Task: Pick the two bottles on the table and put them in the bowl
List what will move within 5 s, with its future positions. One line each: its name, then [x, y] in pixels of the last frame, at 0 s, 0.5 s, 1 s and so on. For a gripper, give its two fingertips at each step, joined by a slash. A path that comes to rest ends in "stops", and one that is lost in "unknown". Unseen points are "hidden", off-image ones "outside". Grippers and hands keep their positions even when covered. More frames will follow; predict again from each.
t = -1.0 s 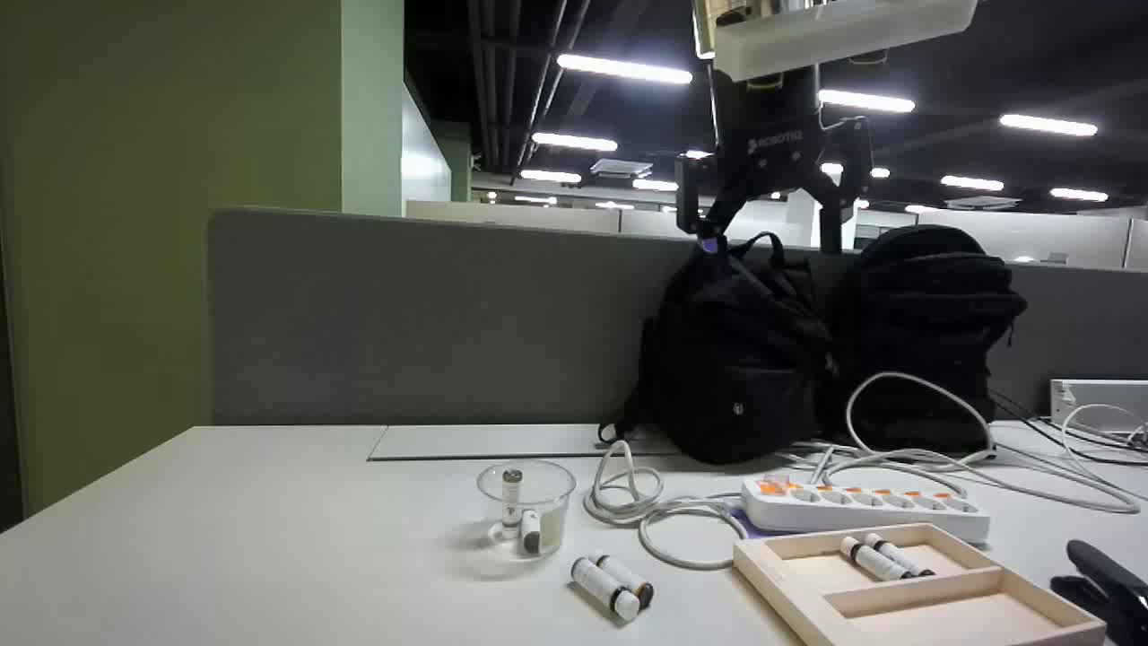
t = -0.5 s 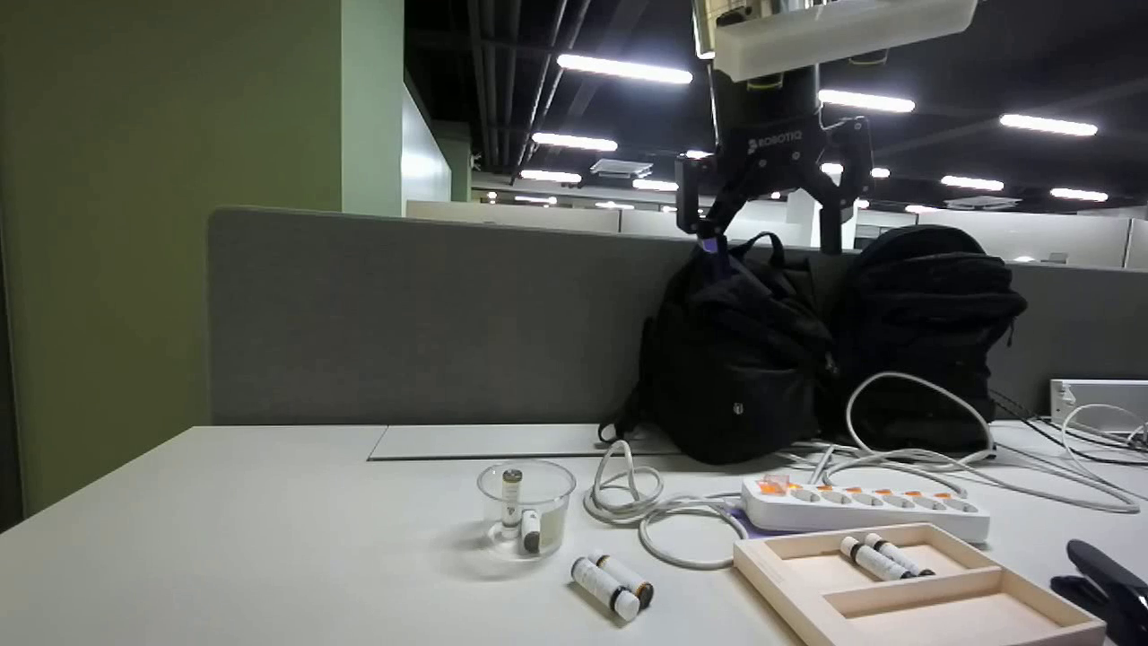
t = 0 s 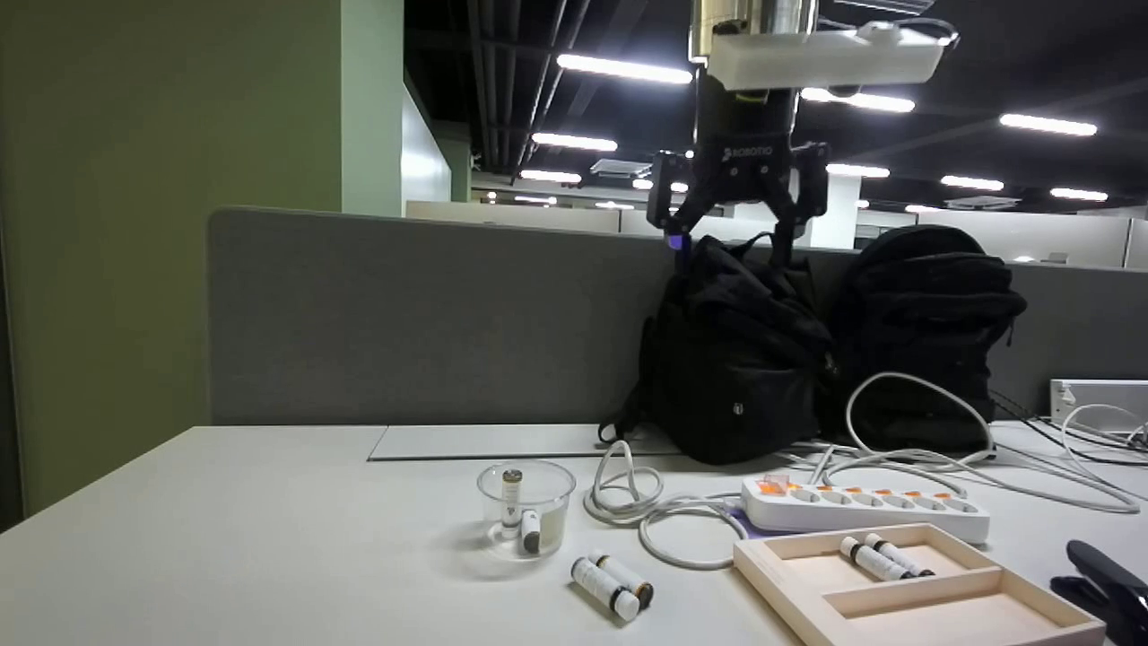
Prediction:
small white bottle with white cap: [605, 589] [605, 589] [605, 589] [605, 589] [605, 589] [605, 589] [605, 589] [607, 590] [618, 550] [585, 483] [565, 459]
small brown bottle with white label: [622, 578] [622, 578] [622, 578] [622, 578] [622, 578] [622, 578] [622, 578] [622, 577] [633, 537] [601, 474] [581, 451]
gripper: [773, 262]/[685, 270] [674, 373]/[605, 373] [645, 408]/[577, 408] [626, 429]/[560, 432] [633, 479]/[567, 487] [629, 523]/[564, 536] [632, 556]/[568, 573] [624, 578]/[579, 591] [616, 585]/[600, 590] [569, 508]/[569, 508] [568, 405]/[568, 405]

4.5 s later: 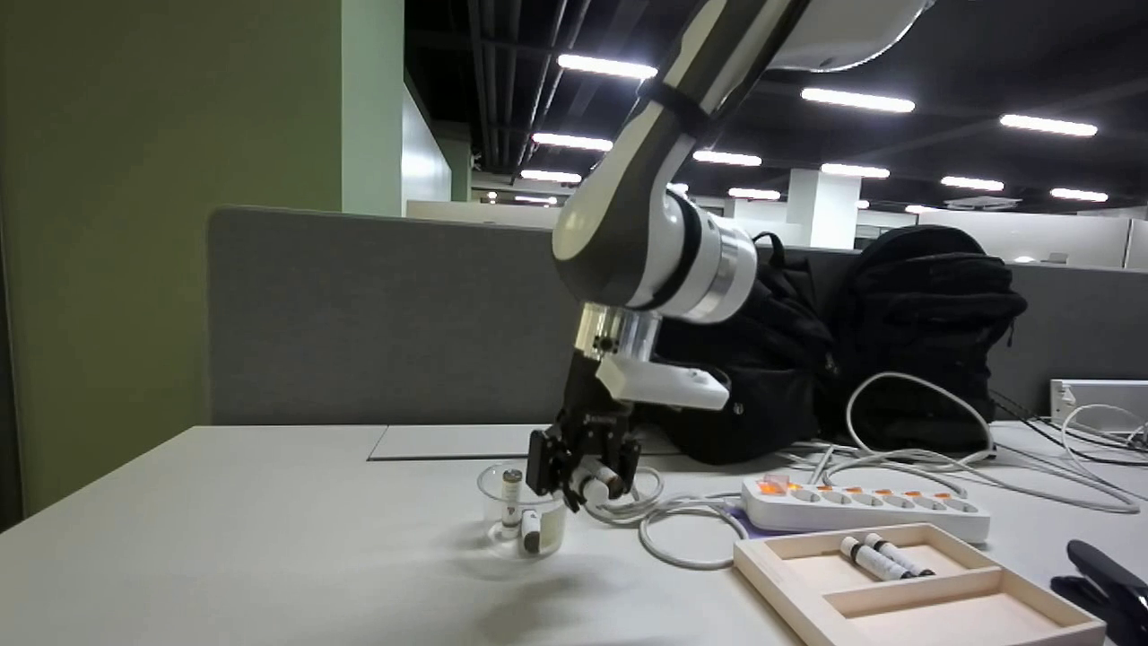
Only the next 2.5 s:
small white bottle with white cap: [587, 484] [566, 461] [546, 437] [533, 430] [530, 452] [518, 461]
small brown bottle with white label: [603, 476] [583, 453] [562, 430] [549, 423] [546, 445] [536, 454]
gripper: [571, 518]/[571, 518] [569, 408]/[569, 408] [534, 419]/[534, 419] [518, 450]/[518, 450] [521, 471]/[517, 472] [530, 468]/[495, 472]

